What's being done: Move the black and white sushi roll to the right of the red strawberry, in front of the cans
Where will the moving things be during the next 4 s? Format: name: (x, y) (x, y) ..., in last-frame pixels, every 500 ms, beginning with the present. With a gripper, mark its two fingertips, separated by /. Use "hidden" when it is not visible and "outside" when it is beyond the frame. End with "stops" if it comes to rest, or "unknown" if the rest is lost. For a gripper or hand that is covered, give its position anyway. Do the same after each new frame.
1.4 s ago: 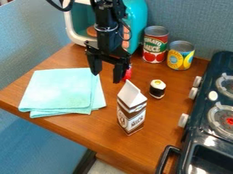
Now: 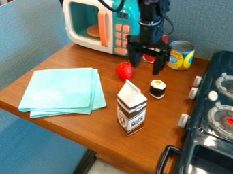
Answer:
black and white sushi roll: (158, 89) (158, 89) (158, 89) (159, 90) (159, 89) (156, 73) (157, 70) (156, 75) (155, 77)
black robot gripper: (134, 67)/(155, 74) (141, 77)/(161, 85) (147, 86)/(166, 95) (149, 89)/(166, 97) (151, 89)/(165, 96) (148, 74)/(161, 80) (149, 71)/(162, 76) (147, 76)/(161, 81) (144, 78)/(160, 85)

